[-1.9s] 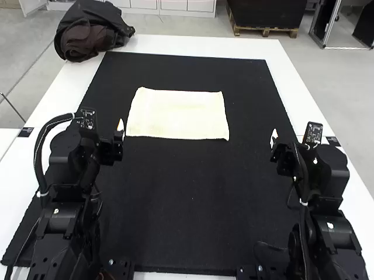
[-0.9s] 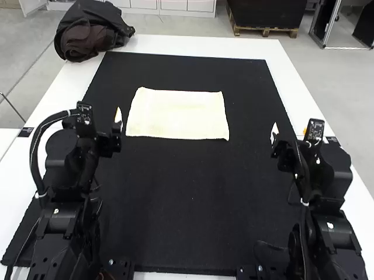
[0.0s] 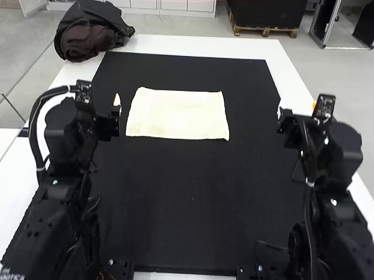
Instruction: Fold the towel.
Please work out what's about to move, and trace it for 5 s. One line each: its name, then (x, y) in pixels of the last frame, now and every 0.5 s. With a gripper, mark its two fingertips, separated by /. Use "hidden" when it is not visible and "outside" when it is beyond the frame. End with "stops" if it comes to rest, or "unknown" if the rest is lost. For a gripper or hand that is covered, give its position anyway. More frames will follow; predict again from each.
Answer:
robot's left gripper: (85, 94)/(117, 97) (101, 75)/(130, 76) (120, 65)/(146, 64) (129, 64)/(153, 62) (135, 67)/(156, 65) (134, 69)/(155, 66) (136, 77)/(156, 74) (137, 81)/(157, 78) (139, 82)/(158, 79) (140, 86)/(159, 82) (140, 86)/(159, 83)
robot's right gripper: (284, 99)/(316, 100) (281, 80)/(310, 83) (264, 71)/(289, 76) (247, 74)/(268, 78) (236, 77)/(255, 80) (226, 80)/(244, 83) (220, 88)/(237, 92) (218, 94)/(235, 97) (216, 94)/(232, 96) (214, 96)/(230, 99) (213, 95)/(229, 98)

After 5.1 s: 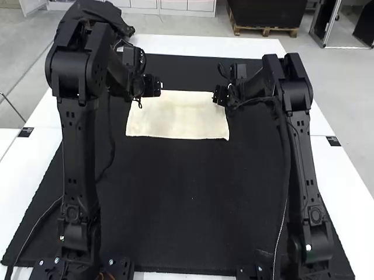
robot's left gripper: (142, 86)/(160, 83) (142, 89)/(161, 86) (142, 89)/(161, 86) (142, 90)/(161, 86) (142, 90)/(161, 86) (142, 90)/(161, 86) (142, 90)/(161, 86) (142, 90)/(161, 87) (142, 90)/(161, 87) (139, 99)/(158, 95) (138, 96)/(156, 91)
robot's right gripper: (213, 94)/(229, 97) (213, 89)/(229, 92) (212, 93)/(227, 96) (209, 93)/(224, 95) (207, 94)/(223, 96) (208, 93)/(224, 95) (209, 93)/(224, 95) (215, 95)/(223, 96) (219, 97)/(219, 97) stops

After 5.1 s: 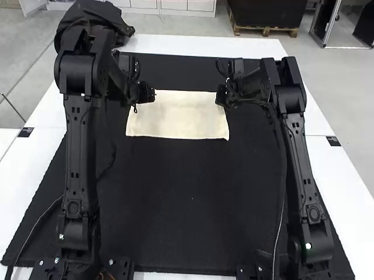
robot's left gripper: (136, 95)/(154, 90) (130, 91)/(147, 86) (131, 93)/(148, 87) (132, 95)/(148, 90) (133, 96)/(147, 91) (140, 95)/(140, 95) (140, 97)/(140, 97) (139, 96)/(139, 96) (138, 96)/(138, 96) (140, 98)/(140, 98) (139, 93)/(139, 93)

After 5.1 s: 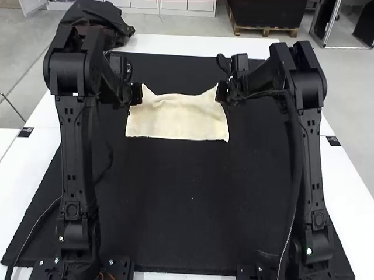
cream towel: (178, 116) (178, 116) (178, 116) (178, 119) (178, 120) (178, 121) (178, 122) (178, 123) (178, 125) stops
robot's left gripper: (139, 94)/(139, 94) (137, 93)/(137, 93) (136, 97)/(136, 97) (135, 100)/(135, 100) (132, 104)/(132, 104) (130, 104)/(130, 104) (130, 106)/(130, 106) (131, 109)/(131, 109) (132, 115)/(132, 115) (132, 117)/(132, 117) (132, 122)/(133, 122)
robot's right gripper: (218, 91)/(218, 91) (220, 94)/(220, 94) (223, 88)/(223, 88) (226, 96)/(226, 96) (228, 104)/(228, 104) (229, 111)/(229, 111) (230, 114)/(230, 114) (230, 111)/(230, 111) (229, 120)/(229, 120) (229, 122)/(229, 122) (228, 127)/(228, 127)

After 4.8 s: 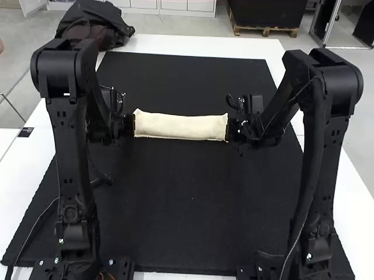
robot's left gripper: (133, 122)/(133, 122) (132, 122)/(133, 122) (123, 120)/(142, 118) (122, 108)/(141, 106) (118, 79)/(140, 76) (114, 58)/(138, 56) (106, 51)/(133, 49) (101, 63)/(129, 62) (101, 73)/(129, 72) (101, 78)/(129, 77) (100, 79)/(129, 77)
robot's right gripper: (228, 125)/(228, 125) (228, 128)/(228, 128) (228, 126)/(229, 126) (221, 121)/(236, 120) (226, 109)/(243, 113) (231, 105)/(244, 114) (228, 112)/(241, 123) (219, 110)/(232, 120) (218, 111)/(230, 122) (222, 110)/(234, 121) (221, 115)/(234, 126)

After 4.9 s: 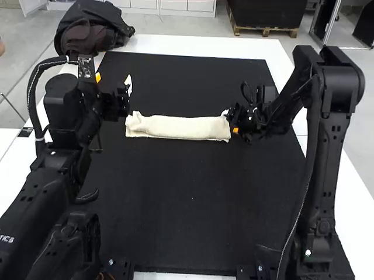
cream towel: (178, 127) (178, 127) (178, 127) (192, 127) (214, 128) (231, 129) (230, 126) (223, 123) (216, 121) (212, 120) (210, 121)
robot's left gripper: (101, 79)/(129, 78) (102, 83)/(130, 82) (101, 83)/(129, 82) (98, 81)/(127, 80) (98, 80)/(127, 79) (96, 82)/(125, 80) (95, 86)/(124, 85) (95, 93)/(124, 94) (95, 95)/(125, 97) stops
robot's right gripper: (222, 113)/(234, 124) (215, 115)/(228, 124) (220, 126)/(221, 127) (229, 126)/(230, 126) (256, 127)/(256, 127) (281, 132)/(281, 132) (249, 112)/(250, 112) (225, 107)/(225, 107) (213, 106)/(213, 106) (205, 109)/(205, 109) (198, 107)/(198, 107)

